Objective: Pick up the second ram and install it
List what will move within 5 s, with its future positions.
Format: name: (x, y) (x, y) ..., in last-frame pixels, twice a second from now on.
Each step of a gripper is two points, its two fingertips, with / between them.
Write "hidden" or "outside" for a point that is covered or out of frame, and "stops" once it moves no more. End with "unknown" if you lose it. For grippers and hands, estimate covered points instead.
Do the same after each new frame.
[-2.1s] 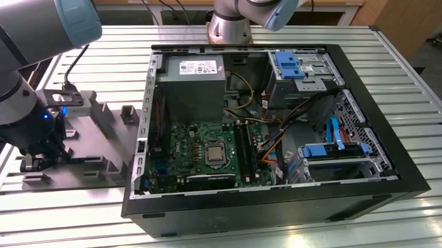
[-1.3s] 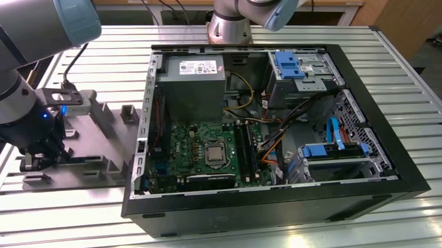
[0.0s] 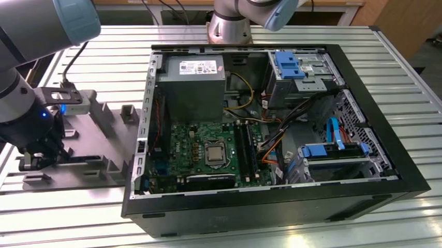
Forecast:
RAM stick: (67, 160) (67, 160) (66, 159) (65, 158) (64, 157) (63, 156) (61, 155) (60, 154) stops
gripper: (65, 161)/(64, 162) (64, 161)/(64, 162) (64, 161)/(64, 162) (63, 160)/(63, 161) (62, 159)/(61, 160) (60, 157)/(59, 158) (58, 156)/(58, 157) (58, 156)/(57, 156) stops

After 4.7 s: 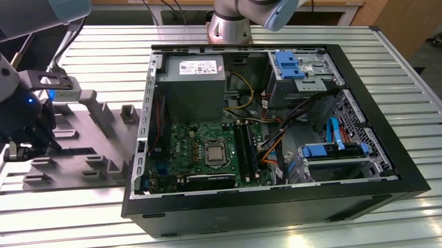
RAM stick: (59, 152) (58, 151) (57, 150) (56, 149) (54, 147) (53, 145) (52, 144) (50, 142) (48, 139) (46, 137) (44, 135)
gripper: (56, 154)/(55, 155) (55, 153)/(54, 154) (53, 152)/(53, 153) (52, 150)/(51, 151) (50, 149)/(49, 150) (48, 147)/(47, 148) (46, 145)/(45, 146) (44, 143)/(43, 144) (42, 141)/(41, 142) (39, 139)/(39, 140) (36, 137)/(36, 137)

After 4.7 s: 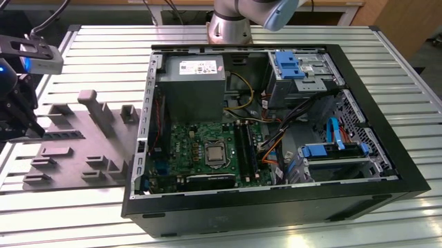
RAM stick: (46, 136) (43, 134) (41, 131) (38, 128) (35, 124) (32, 121) (29, 117) (26, 113) (22, 109) (19, 105) (15, 100)
gripper: (38, 138)/(37, 139) (35, 136)/(35, 137) (33, 133)/(33, 134) (30, 131)/(30, 132) (25, 126)/(25, 127) (21, 122)/(21, 123) (17, 118)/(17, 119) (14, 114)/(13, 115) (10, 110)/(9, 111) (6, 106)/(6, 107) (2, 102)/(2, 103)

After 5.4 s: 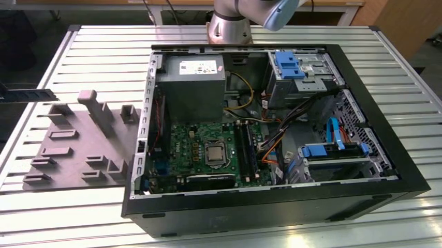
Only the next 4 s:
RAM stick: (12, 96) (11, 94) (10, 93) (10, 92) (13, 92) (18, 91) (22, 91) (27, 91) (32, 91)
gripper: outside outside outside outside outside (4, 93)/(3, 94) (9, 93)/(9, 94) (15, 92)/(14, 93) (19, 92)/(19, 93)

